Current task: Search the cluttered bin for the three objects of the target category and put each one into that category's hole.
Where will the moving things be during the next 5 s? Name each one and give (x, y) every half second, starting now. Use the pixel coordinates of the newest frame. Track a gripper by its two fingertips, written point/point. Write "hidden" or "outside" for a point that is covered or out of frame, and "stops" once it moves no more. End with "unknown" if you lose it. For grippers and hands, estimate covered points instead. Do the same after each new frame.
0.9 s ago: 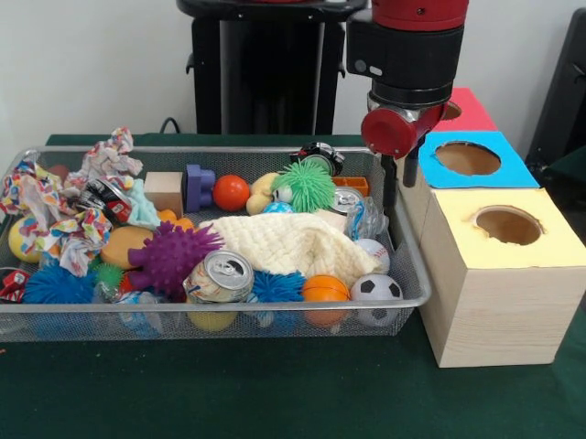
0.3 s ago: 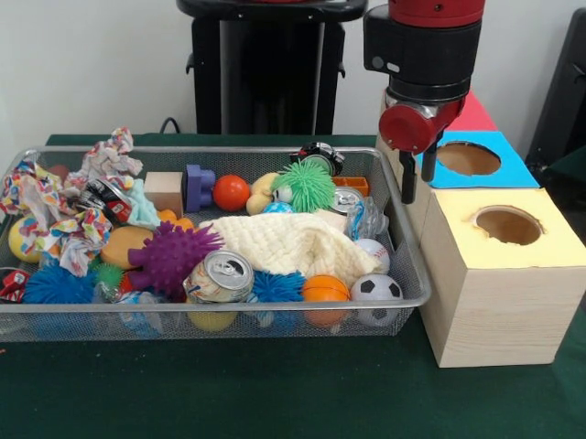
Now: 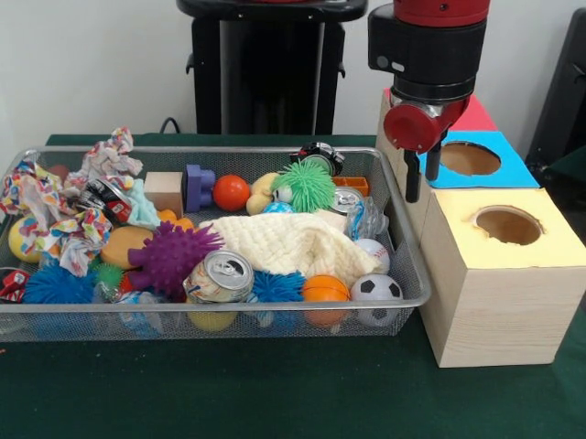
gripper: (432, 184)/(419, 201) (429, 184)/(416, 201) (423, 179)/(408, 196) (415, 166)/(394, 183) (375, 165)/(342, 183) (357, 206)/(319, 230) (288, 220)/(246, 247) (266, 204)/(224, 233) (212, 189)/(169, 214) (158, 169)/(114, 190) (180, 132)/(140, 149)

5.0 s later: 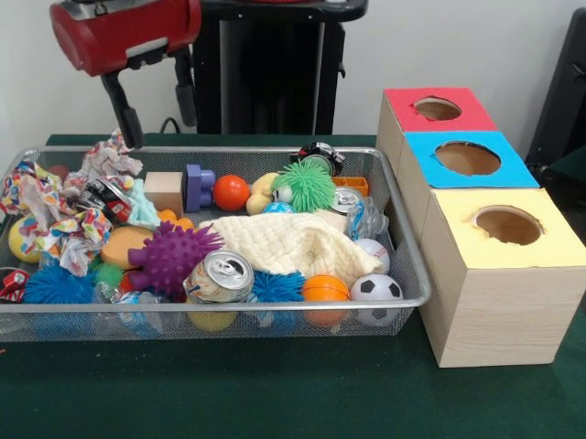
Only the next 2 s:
gripper: (180, 132)/(140, 149) (192, 115)/(153, 130) (188, 148)/(145, 164) (176, 230)/(128, 251) (160, 301)/(113, 324)

